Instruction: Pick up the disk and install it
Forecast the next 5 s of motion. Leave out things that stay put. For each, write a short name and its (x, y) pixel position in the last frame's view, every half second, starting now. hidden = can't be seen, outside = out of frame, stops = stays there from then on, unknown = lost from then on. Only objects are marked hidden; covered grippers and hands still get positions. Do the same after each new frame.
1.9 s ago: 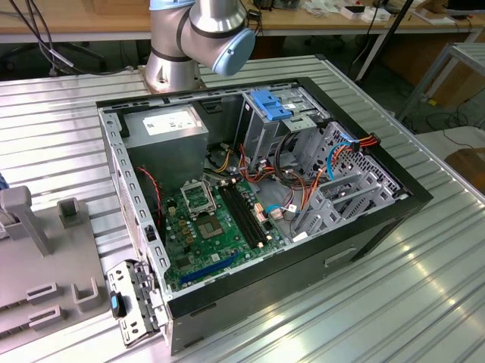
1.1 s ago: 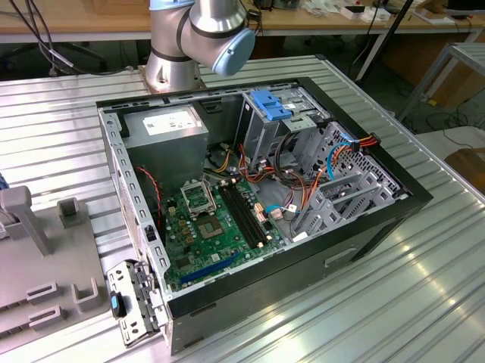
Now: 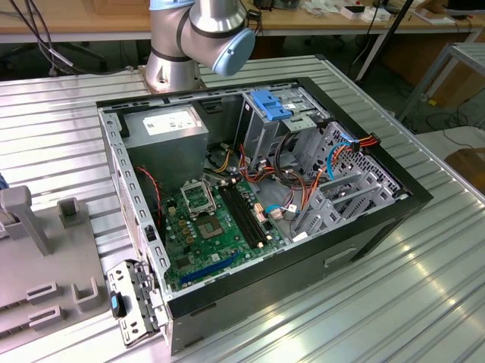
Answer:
hard disk in blue caddy: (4, 206) (4, 205) (4, 204) (3, 204) (3, 203) (3, 203) (2, 203) (2, 202) (1, 201) (1, 199) (0, 196)

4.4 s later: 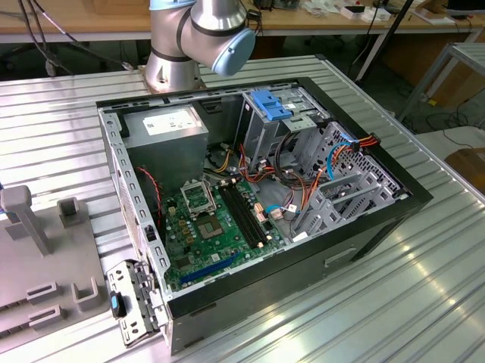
hard disk in blue caddy: (1, 200) (0, 197) (0, 194) (0, 191) (0, 189) (0, 188) hidden hidden hidden hidden hidden

